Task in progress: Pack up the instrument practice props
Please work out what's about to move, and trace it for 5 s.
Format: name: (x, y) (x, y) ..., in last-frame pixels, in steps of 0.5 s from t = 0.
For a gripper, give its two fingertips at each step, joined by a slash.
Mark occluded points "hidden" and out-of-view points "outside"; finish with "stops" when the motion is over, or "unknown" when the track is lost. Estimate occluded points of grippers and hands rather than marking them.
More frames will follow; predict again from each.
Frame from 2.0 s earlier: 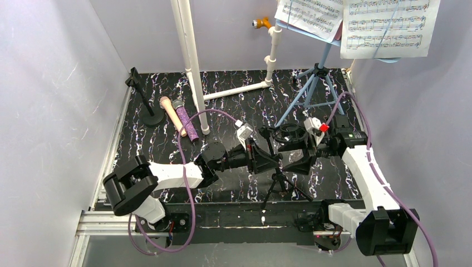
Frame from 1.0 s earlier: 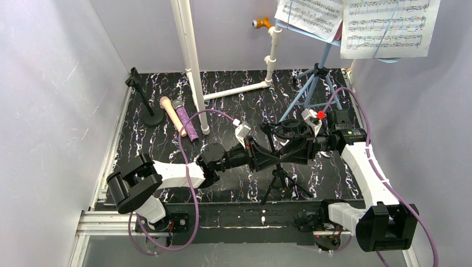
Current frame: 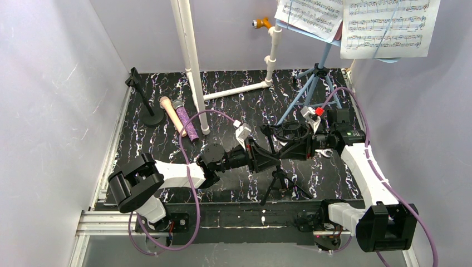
robot's left gripper: (280, 160)/(280, 161) (276, 157)/(276, 160) (272, 158)/(273, 161) (265, 162)/(266, 164) (275, 157)/(275, 159) (279, 158)/(280, 160) (280, 158)/(280, 160) (278, 157)/(279, 160) (272, 157)/(273, 160) (267, 167)/(267, 169) (274, 166)/(275, 168)
robot's right gripper: (280, 156)/(279, 152) (278, 154)/(277, 153) (276, 153)/(276, 155) (278, 154)/(278, 149) (282, 166)/(279, 148) (281, 163)/(278, 152) (280, 157)/(279, 153) (279, 155)/(278, 152) (275, 155)/(274, 156) (278, 165)/(275, 155) (280, 175)/(276, 159)

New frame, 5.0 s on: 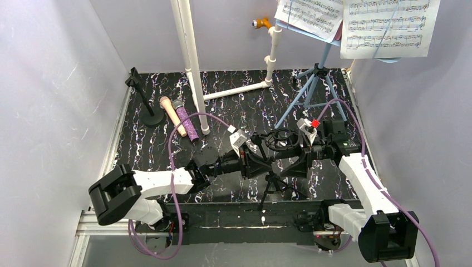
black tripod microphone stand with shock mount: (278, 161) (280, 163) (281, 163) (280, 162) (281, 159) (283, 156) (283, 153) (281, 152) (279, 151) (277, 148) (274, 143)
robot's left gripper: (271, 165)/(272, 167) (276, 167)/(276, 169) (277, 169)/(278, 171) (277, 167)/(278, 169) (273, 162)/(274, 164) (271, 157)/(272, 160) (274, 156)/(275, 159) (280, 158)/(281, 160) (279, 158)/(280, 160) (274, 160)/(275, 162) (269, 157)/(269, 159)
robot's right gripper: (280, 174)/(275, 158) (279, 169)/(276, 159) (278, 165)/(276, 159) (277, 159)/(277, 158) (275, 157)/(275, 157) (275, 154)/(274, 154) (276, 151)/(276, 151) (277, 150)/(277, 150) (278, 151)/(278, 148) (278, 166)/(276, 154) (277, 162)/(275, 155)

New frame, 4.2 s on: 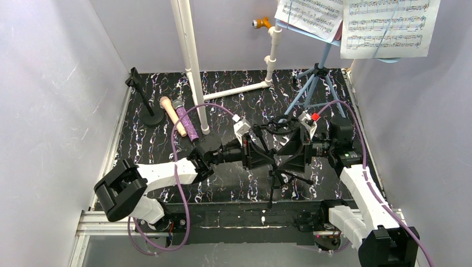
black tripod microphone stand with shock mount: (278, 150) (276, 146) (273, 141) (271, 137) (271, 135) (271, 133) (271, 132) (271, 138) (274, 143) stops
robot's left gripper: (273, 158)/(273, 160) (268, 156)/(269, 158) (268, 149)/(269, 151) (268, 144)/(269, 146) (269, 142)/(270, 143) (271, 142)/(276, 147) (270, 139)/(273, 141) (269, 145)/(271, 146) (272, 149)/(273, 150) (279, 148)/(279, 150) (278, 149)/(278, 150)
robot's right gripper: (278, 167)/(276, 154) (277, 163)/(276, 156) (275, 171)/(275, 160) (276, 167)/(277, 162) (277, 161)/(277, 161) (277, 158)/(277, 158) (276, 158)/(277, 158) (277, 161)/(277, 149) (277, 146)/(276, 144) (278, 142)/(276, 144) (277, 142)/(276, 144)

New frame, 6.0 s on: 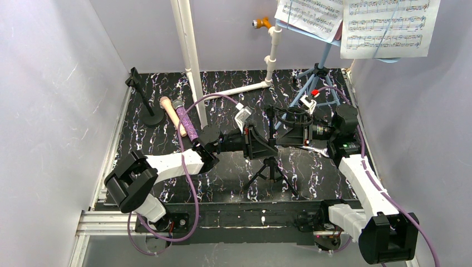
robot's right gripper: (277, 141)/(276, 143) (276, 142)/(276, 143) (277, 144)/(277, 143) (281, 151)/(282, 146) (279, 157)/(280, 144) (279, 146)/(279, 142) (280, 143)/(279, 144) (278, 142)/(277, 144) (278, 142)/(277, 143) (278, 144)/(277, 144) (281, 155)/(280, 149)

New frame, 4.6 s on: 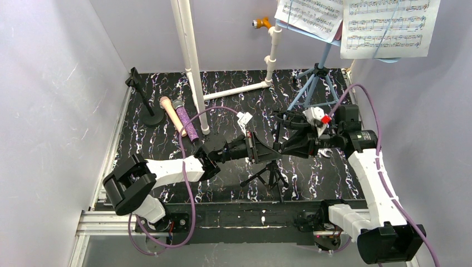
black tripod microphone stand with shock mount: (280, 148) (278, 145) (278, 148) (281, 148) (283, 146) (283, 143) (282, 139) stops
robot's left gripper: (281, 154)/(281, 155) (277, 151)/(278, 152) (273, 147)/(273, 150) (277, 147)/(278, 150) (278, 144)/(280, 147) (278, 141)/(280, 144) (278, 137)/(280, 139) (279, 136)/(281, 138) (279, 136)/(281, 138) (280, 137)/(281, 138) (279, 142)/(280, 142)
robot's right gripper: (281, 153)/(280, 147) (284, 164)/(281, 147) (283, 142)/(282, 143) (282, 137)/(281, 143) (281, 137)/(280, 142) (280, 136)/(280, 140) (280, 131)/(279, 136) (280, 130)/(279, 135) (280, 130)/(279, 134) (280, 130)/(279, 133) (279, 135)/(280, 135)

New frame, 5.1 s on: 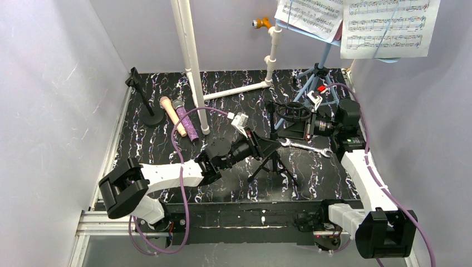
robot's left gripper: (279, 141)/(280, 142) (282, 142)/(283, 142) (283, 141)/(283, 141) (277, 135)/(278, 137) (280, 138)/(281, 140) (282, 138)/(283, 140) (283, 140)/(284, 142) (284, 139)/(285, 141) (286, 142)/(286, 143) (287, 140)/(288, 141) (250, 146)/(252, 149)
robot's right gripper: (279, 134)/(279, 134) (280, 136)/(281, 133) (284, 139)/(285, 134) (283, 138)/(285, 135) (284, 131)/(282, 139) (285, 129)/(283, 137) (284, 130)/(282, 136) (283, 132)/(283, 134) (285, 136)/(287, 134) (286, 146)/(291, 135) (285, 148)/(293, 137)

